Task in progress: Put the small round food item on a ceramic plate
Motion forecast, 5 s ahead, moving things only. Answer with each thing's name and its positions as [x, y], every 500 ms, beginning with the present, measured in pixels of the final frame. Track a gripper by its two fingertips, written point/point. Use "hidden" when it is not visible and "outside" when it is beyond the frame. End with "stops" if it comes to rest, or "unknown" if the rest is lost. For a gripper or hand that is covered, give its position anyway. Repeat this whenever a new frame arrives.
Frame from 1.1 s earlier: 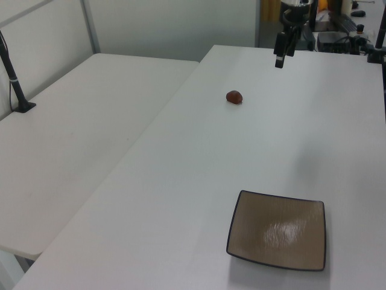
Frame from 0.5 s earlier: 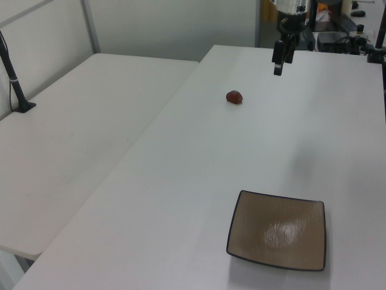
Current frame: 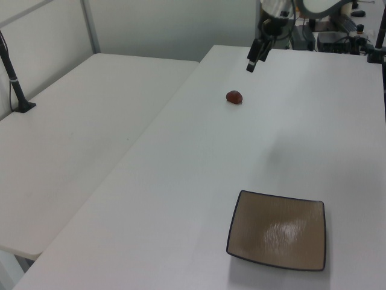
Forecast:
small round reddish-brown food item: [234, 97] [234, 97] [234, 97] [234, 97] [234, 97] [233, 98] [232, 91] [243, 90] [243, 94] [237, 124] [246, 163]
gripper: [261, 61]/[250, 71] [249, 61]/[236, 72] [244, 72]/[228, 81] [241, 83]/[225, 93] [239, 90]/[224, 101] [233, 96]/[230, 99] [232, 90]/[230, 92] [243, 90]/[241, 92] [245, 92]/[243, 94] [234, 127]/[232, 129] [242, 166]/[240, 169]

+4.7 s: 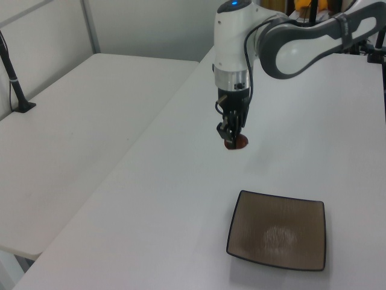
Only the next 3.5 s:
small round reddish-brown food item: [236, 142] [253, 180] [266, 227] [271, 245] stops
gripper: [235, 145]/[233, 147] [251, 181]/[248, 185] [263, 180]/[255, 205] [263, 160]/[254, 186] [291, 98]/[289, 121] [298, 69]/[290, 86] [295, 68]/[286, 81] [296, 63]/[286, 75]

